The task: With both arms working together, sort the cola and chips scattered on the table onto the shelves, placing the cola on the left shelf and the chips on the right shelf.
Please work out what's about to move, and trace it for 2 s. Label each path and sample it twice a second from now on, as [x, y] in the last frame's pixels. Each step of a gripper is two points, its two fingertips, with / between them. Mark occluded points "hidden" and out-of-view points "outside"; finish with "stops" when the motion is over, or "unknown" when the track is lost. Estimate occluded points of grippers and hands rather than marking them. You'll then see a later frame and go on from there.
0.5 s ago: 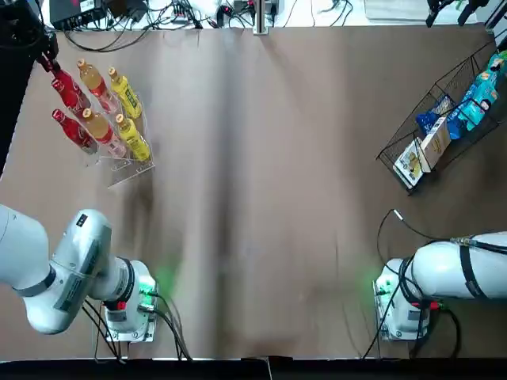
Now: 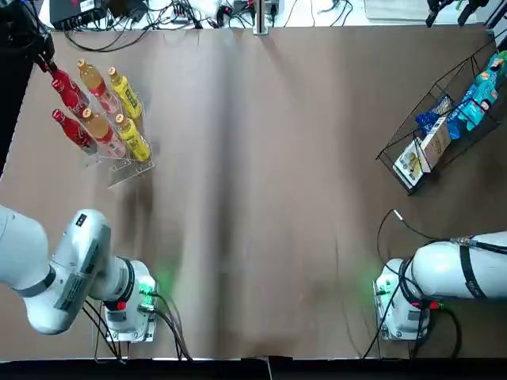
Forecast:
left gripper: [44, 71]/[55, 69] [40, 64]/[62, 63] [54, 44]/[82, 46] [93, 30]/[121, 36] outside

